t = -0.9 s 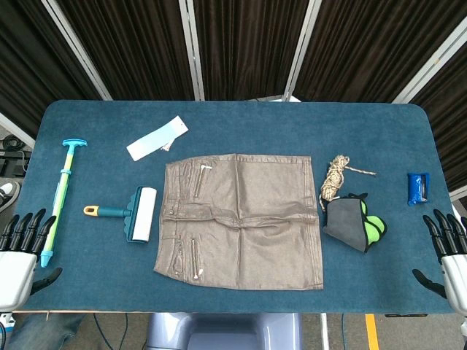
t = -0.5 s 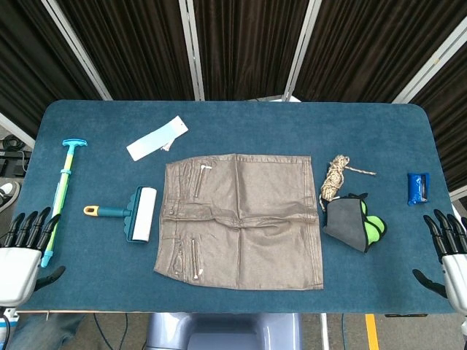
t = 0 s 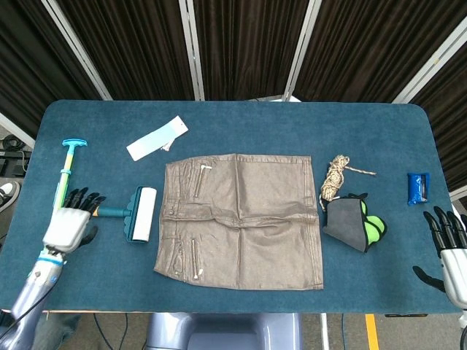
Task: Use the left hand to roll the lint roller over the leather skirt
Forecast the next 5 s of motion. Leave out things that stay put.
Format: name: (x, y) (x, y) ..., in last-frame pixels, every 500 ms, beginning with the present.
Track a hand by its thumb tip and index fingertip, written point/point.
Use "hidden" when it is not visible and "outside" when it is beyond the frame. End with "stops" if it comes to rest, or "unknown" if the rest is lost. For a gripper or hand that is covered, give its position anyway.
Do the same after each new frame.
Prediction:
teal lint roller: (130, 214) (130, 214) (132, 210) (136, 206) (149, 208) (183, 216) (217, 232) (221, 236) (186, 221) (169, 217) (197, 228)
left robot hand: (96, 227)/(105, 198) (112, 222)/(120, 197) (117, 218)/(122, 199) (120, 215)/(123, 199) (129, 212)/(136, 197) (163, 216)/(173, 201) (202, 228)/(213, 215) (208, 230)/(218, 219) (172, 220)/(181, 207) (155, 217)/(162, 207) (182, 229)/(191, 218)
right robot hand: (414, 268)/(425, 212) (420, 268)/(433, 213) (420, 267)/(433, 212) (419, 267)/(432, 211) (419, 265)/(431, 209) (422, 260)/(436, 206) (428, 258)/(445, 203) (431, 259)/(449, 204) (428, 261)/(444, 206) (425, 261)/(440, 206) (429, 260)/(446, 206)

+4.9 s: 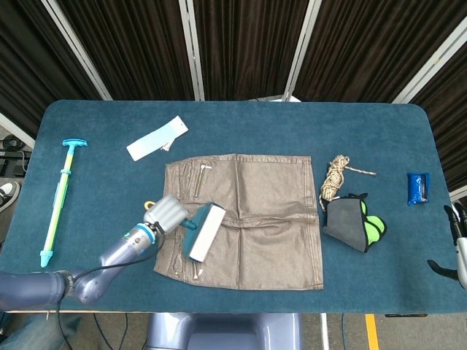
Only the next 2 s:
teal lint roller: (193, 226) (213, 236) (211, 235) (172, 219) (149, 212)
left robot hand: (178, 227)/(186, 217) (200, 236)/(209, 226) (198, 234)/(207, 224) (157, 218)/(164, 208) (131, 211)/(137, 200)

